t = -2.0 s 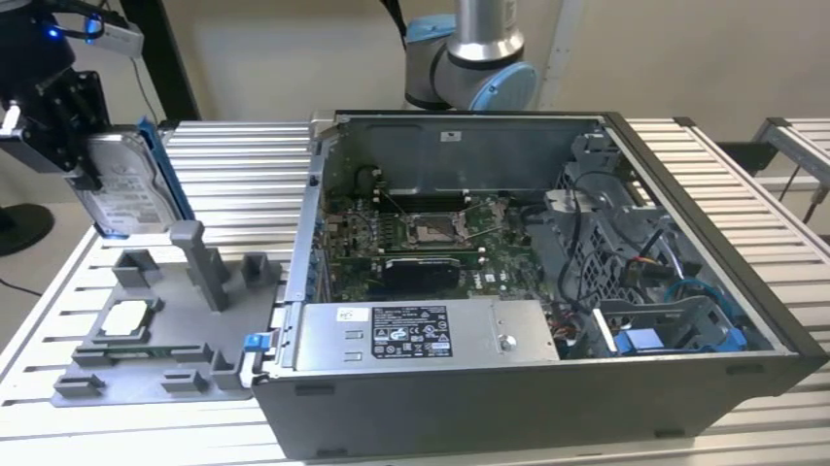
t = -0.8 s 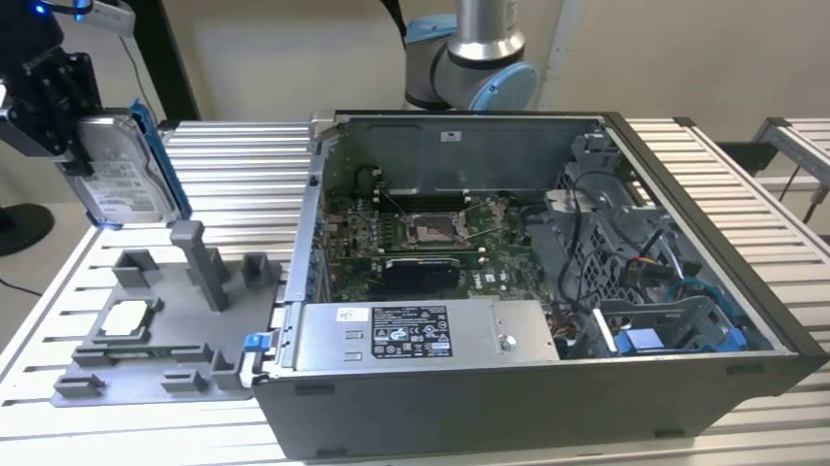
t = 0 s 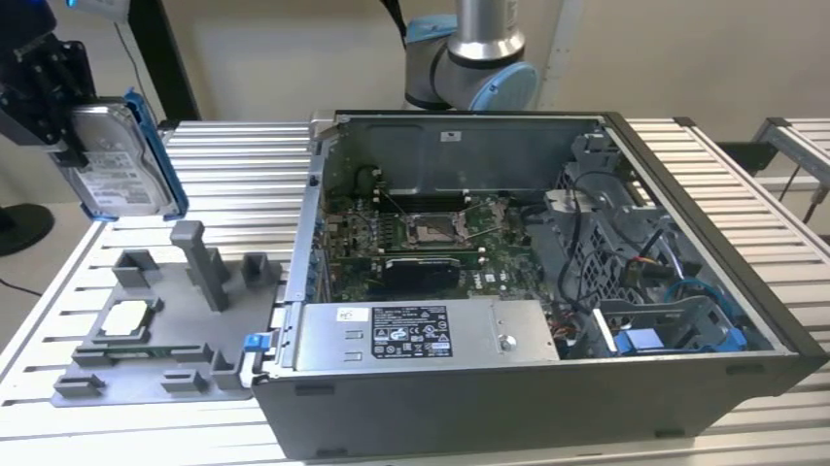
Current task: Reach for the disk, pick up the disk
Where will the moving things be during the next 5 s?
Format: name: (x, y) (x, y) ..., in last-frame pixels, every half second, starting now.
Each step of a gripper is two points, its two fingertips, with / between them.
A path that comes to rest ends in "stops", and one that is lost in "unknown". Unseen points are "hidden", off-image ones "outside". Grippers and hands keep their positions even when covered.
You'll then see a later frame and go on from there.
hard disk in blue caddy: (114, 160) (111, 154) (107, 148) (103, 140) (100, 133) (96, 127) (92, 119) (89, 112) (84, 103) (80, 95) (76, 87)
black robot gripper: (74, 164)/(82, 157) (70, 158)/(78, 150) (66, 151)/(73, 144) (61, 144)/(69, 136) (56, 137)/(65, 129) (52, 131)/(61, 123) (47, 124)/(56, 116) (42, 117)/(52, 109) (37, 108)/(46, 100) (31, 98)/(41, 91) (26, 88)/(36, 81)

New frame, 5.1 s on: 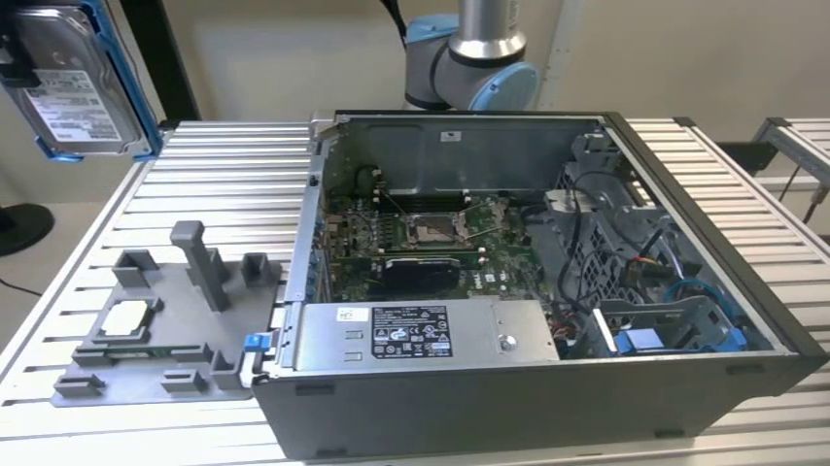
hard disk in blue caddy: (75, 85) (71, 78) (66, 71) (66, 70) (68, 70) (73, 70) (78, 70) (83, 70) (91, 70) (99, 70) (106, 70)
black robot gripper: (25, 85)/(35, 79) (18, 77)/(28, 71) (13, 70)/(23, 63) (12, 69)/(23, 63) (14, 69)/(24, 62) (19, 69)/(30, 62) (25, 69)/(35, 62) (30, 69)/(40, 62) (38, 69)/(48, 62) (46, 69)/(56, 62) (54, 69)/(63, 62)

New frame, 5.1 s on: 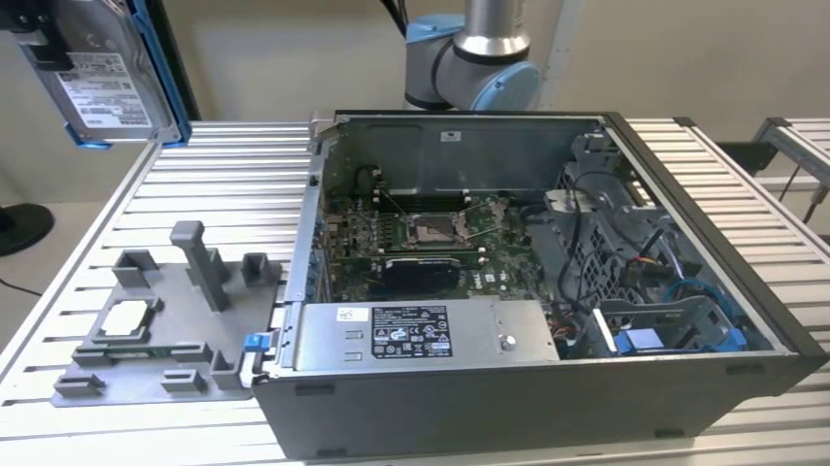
hard disk in blue caddy: (108, 70) (116, 70) (123, 70) (131, 70) (137, 70) (144, 70) (151, 70) (158, 70) (165, 70) (172, 70) (179, 70)
black robot gripper: (56, 69)/(65, 62) (65, 69)/(74, 62) (73, 69)/(82, 62) (82, 69)/(91, 62) (90, 69)/(100, 62) (97, 69)/(106, 62) (104, 69)/(113, 62) (112, 69)/(121, 62) (120, 69)/(128, 62) (128, 69)/(136, 62) (135, 69)/(143, 62)

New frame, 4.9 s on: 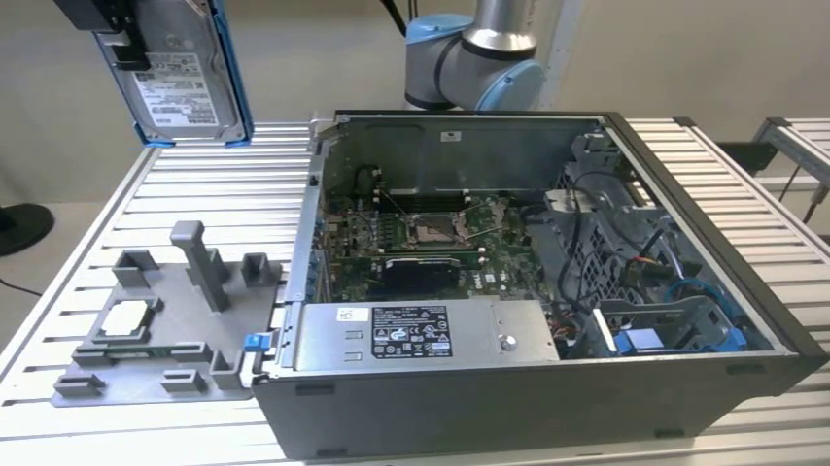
hard disk in blue caddy: (178, 70) (185, 70) (192, 70) (200, 70) (207, 70) (214, 70) (221, 70) (230, 70) (239, 70) (249, 70) (259, 69)
black robot gripper: (134, 69)/(141, 62) (142, 69)/(150, 62) (150, 69)/(157, 62) (158, 69)/(165, 62) (166, 69)/(173, 62) (174, 69)/(180, 62) (181, 69)/(188, 62) (190, 69)/(196, 62) (200, 69)/(206, 62) (211, 69)/(217, 62) (222, 69)/(227, 62)

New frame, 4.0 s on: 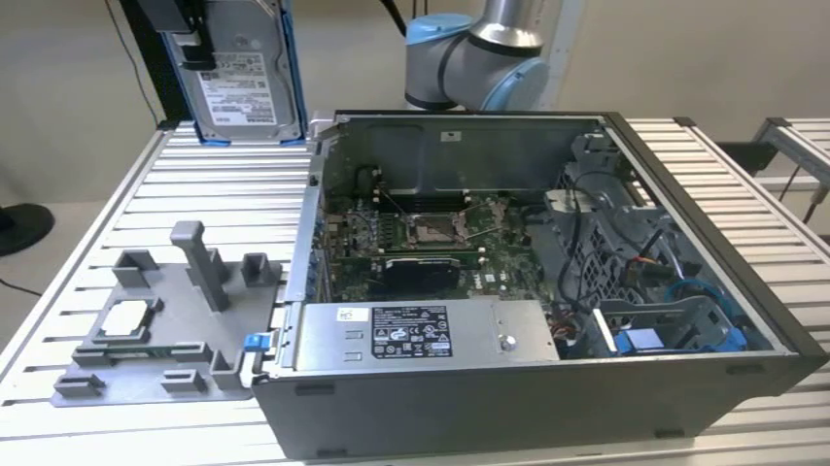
hard disk in blue caddy: (239, 70) (249, 70) (259, 69) (269, 69) (279, 69) (289, 69) (299, 69) (309, 69) (319, 69) (330, 69) (341, 69)
black robot gripper: (200, 69)/(206, 62) (211, 69)/(217, 62) (222, 69)/(227, 62) (232, 69)/(238, 62) (243, 69)/(249, 62) (254, 69)/(259, 62) (265, 69)/(270, 62) (277, 69)/(281, 62) (288, 69)/(292, 62) (299, 69)/(303, 62) (311, 69)/(314, 62)

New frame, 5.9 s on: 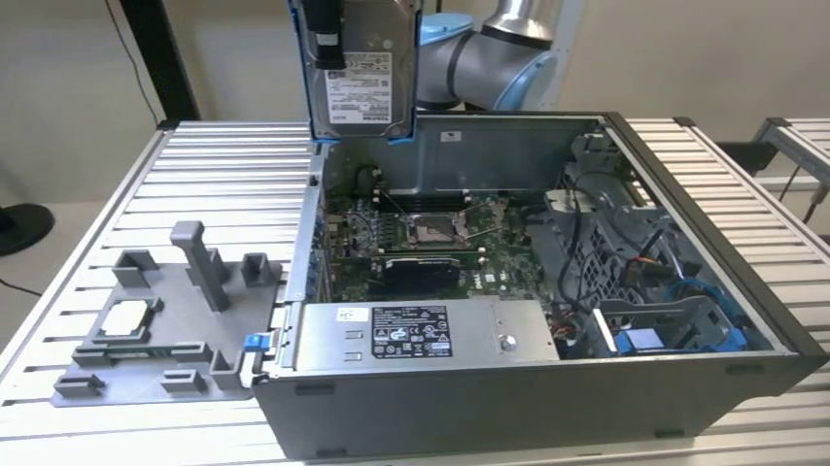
hard disk in blue caddy: (361, 67) (369, 67) (379, 67) (388, 67) (403, 67) (417, 67) (433, 67) (454, 67) (468, 67) (487, 67) (497, 67)
black robot gripper: (332, 69)/(335, 62) (341, 69)/(343, 62) (350, 69)/(352, 62) (359, 69)/(361, 62) (375, 69)/(376, 62) (391, 69)/(391, 62) (407, 69)/(407, 62) (428, 69)/(428, 62) (443, 69)/(442, 62) (462, 69)/(461, 62) (472, 69)/(471, 62)

